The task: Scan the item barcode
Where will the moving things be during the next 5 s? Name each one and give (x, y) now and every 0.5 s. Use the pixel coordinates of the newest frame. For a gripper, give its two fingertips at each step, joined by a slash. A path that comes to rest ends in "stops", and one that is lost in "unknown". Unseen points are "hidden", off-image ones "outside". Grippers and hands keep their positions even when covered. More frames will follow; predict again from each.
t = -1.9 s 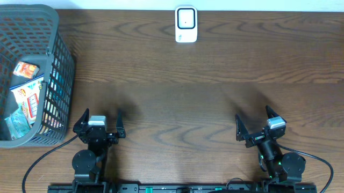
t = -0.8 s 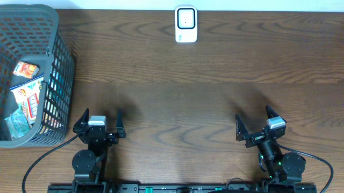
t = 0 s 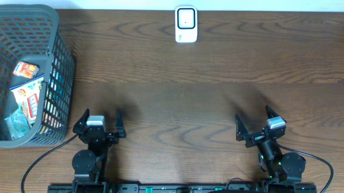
robot's left gripper: (89, 110)/(118, 110) (99, 109)/(127, 113) (92, 106)/(123, 110) (97, 103)/(127, 110) (91, 104)/(124, 111) (65, 72)/(105, 75) outside/(8, 42) outside outside/(15, 95) (10, 124)/(33, 107) (14, 123)/(16, 121)

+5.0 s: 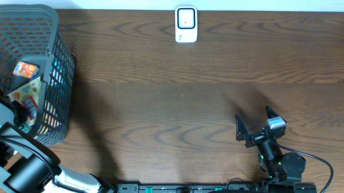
light teal wipes packet: (19, 123) (9, 113) (18, 104) (20, 102) (22, 103) hidden hidden hidden (167, 87) (181, 96) (191, 101)
robot's left gripper: (14, 123)/(16, 121) outside outside outside/(2, 75) (6, 109)/(20, 87) (14, 103)/(20, 95) outside (49, 45)/(51, 43) (179, 91)/(181, 91) (177, 90)/(200, 94) (24, 39)/(60, 14)

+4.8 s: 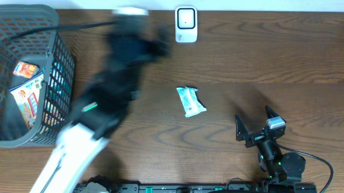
yellow and white snack bag: (35, 103) (35, 103) (35, 103) (35, 104) (35, 104) (31, 102) (30, 70) (96, 70) (156, 94) (162, 100) (162, 100)
robot's left gripper: (121, 24)/(157, 21) outside (23, 98)/(42, 79) (33, 105)/(52, 88) (34, 115)/(51, 102) (39, 111)/(40, 110) outside (124, 77)/(126, 78) (162, 96)/(164, 96) (127, 41)/(160, 43) outside/(9, 42)

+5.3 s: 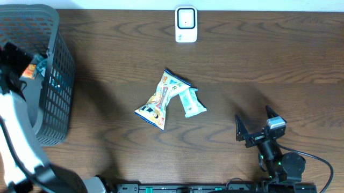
blue mouthwash bottle: (51, 74) (51, 74) (50, 74) (45, 76) (41, 78) (44, 81) (44, 81) (41, 84) (24, 76) (14, 64) (84, 52)
small orange pack: (25, 70) hidden hidden hidden hidden hidden hidden hidden hidden (23, 80) hidden
robot's left gripper: outside/(19, 50) (30, 76)/(46, 57) (43, 85)/(58, 67) (38, 92)/(56, 75) (31, 94)/(52, 79) (32, 82)/(51, 75) (36, 83)/(52, 75) (33, 92)/(50, 84) (1, 75)/(21, 64) outside/(4, 41) (79, 49)/(98, 42)

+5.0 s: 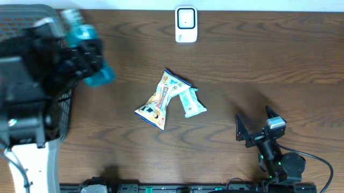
blue mouthwash bottle: (89, 51) (168, 64) (207, 84) (214, 94) (219, 97) stops
robot's left gripper: (85, 48)/(105, 42) (174, 59)/(191, 58) (208, 88)/(224, 90) (208, 86)/(224, 88) (207, 69)/(229, 72) (108, 29)/(142, 27) outside (3, 98)/(3, 70) (26, 100)/(23, 77) (28, 90)/(26, 77) (24, 86)/(24, 85)

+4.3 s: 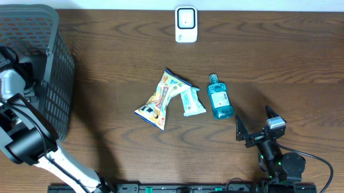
small orange pack: hidden hidden hidden (19, 65) (46, 67) (110, 95) (113, 98) (116, 100) (118, 101) (119, 102) (124, 101)
robot's left gripper: (28, 97)/(25, 73) (26, 87)/(25, 81) (26, 85)/(26, 84) (17, 76)/(17, 75) (12, 66)/(12, 65) (110, 71)/(111, 71) (109, 80)/(123, 71) (96, 95)/(114, 83) (107, 106)/(125, 94) (116, 101)/(122, 97) (122, 102)/(127, 98)

